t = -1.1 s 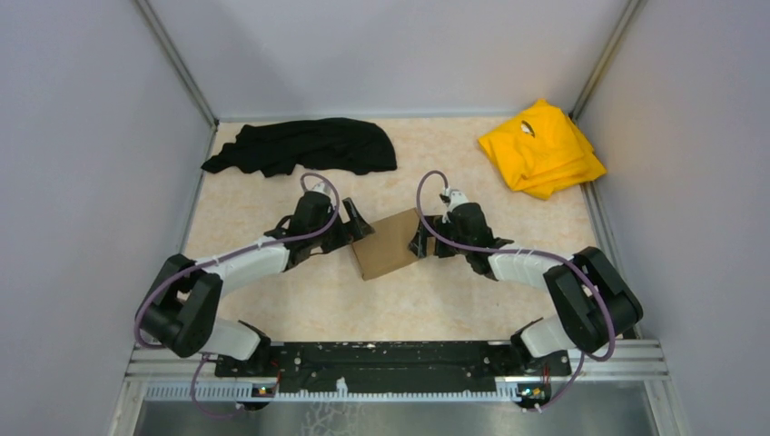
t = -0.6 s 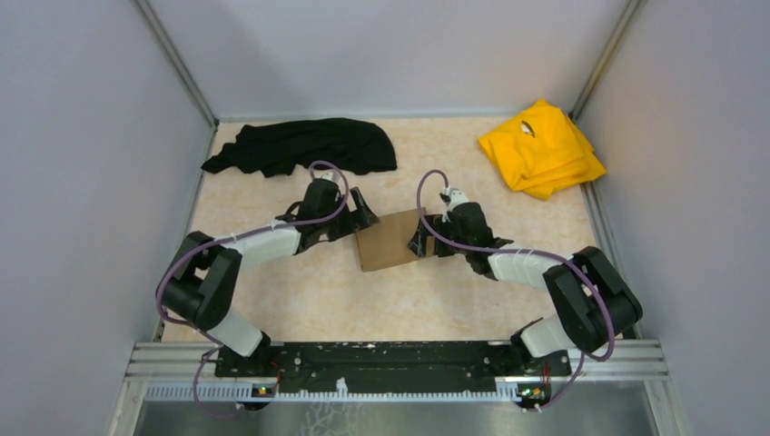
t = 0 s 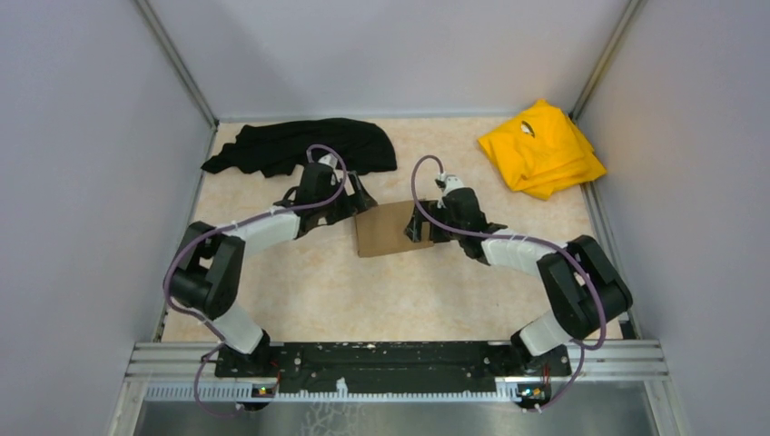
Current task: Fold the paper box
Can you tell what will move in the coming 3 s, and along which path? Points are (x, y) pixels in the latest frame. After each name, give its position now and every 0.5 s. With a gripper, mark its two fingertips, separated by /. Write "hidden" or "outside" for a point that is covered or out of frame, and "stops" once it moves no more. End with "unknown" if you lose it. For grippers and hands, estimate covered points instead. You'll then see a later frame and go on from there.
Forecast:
robot's left gripper: (351, 212)/(376, 203) (322, 205)/(349, 202) (281, 230)/(312, 224) (261, 230)/(294, 228) (269, 208)/(300, 211) stops
robot's right gripper: (405, 230)/(433, 228) (442, 211)/(476, 208) (465, 224)/(501, 227) (503, 228)/(539, 237) (508, 219)/(543, 227) (505, 210)/(541, 217) (505, 209)/(540, 215)

